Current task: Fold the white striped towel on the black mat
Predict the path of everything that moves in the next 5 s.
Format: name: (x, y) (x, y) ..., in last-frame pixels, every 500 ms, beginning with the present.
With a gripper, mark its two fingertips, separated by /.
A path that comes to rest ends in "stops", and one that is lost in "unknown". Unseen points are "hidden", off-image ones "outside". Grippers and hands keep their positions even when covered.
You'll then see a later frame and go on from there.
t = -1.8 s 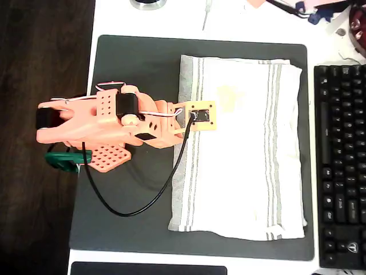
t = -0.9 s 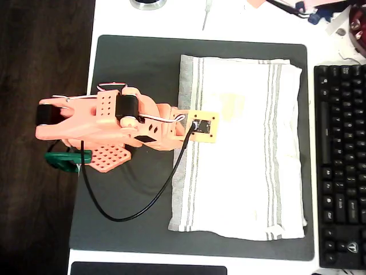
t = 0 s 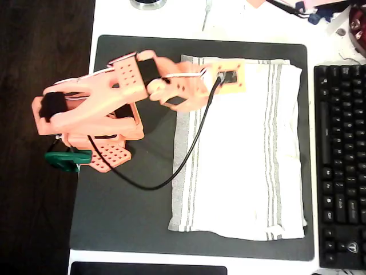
white striped towel: (238, 148) (238, 148) (238, 148) (238, 148) (237, 146) (237, 138) (236, 132) stops
orange robot gripper: (208, 95)/(207, 88) (224, 69)/(223, 60) (236, 67)/(236, 51) (243, 64)/(244, 51) (242, 58)/(242, 53) (237, 49)/(238, 44) (236, 46)/(237, 41) (231, 53)/(231, 43) (226, 57)/(226, 39) (231, 59)/(231, 41) (229, 56)/(230, 43)

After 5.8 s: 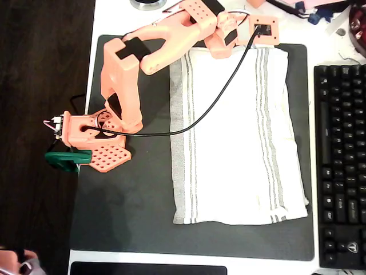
white striped towel: (235, 136) (234, 133) (234, 136) (238, 158) (239, 166) stops
orange robot gripper: (228, 52)/(228, 46) (236, 55)/(236, 50) (242, 74)/(243, 69) (240, 152)/(242, 147) (229, 189)/(232, 183) (214, 168)/(216, 161) (198, 147)/(200, 139) (188, 137)/(188, 131) (183, 137)/(184, 131) stops

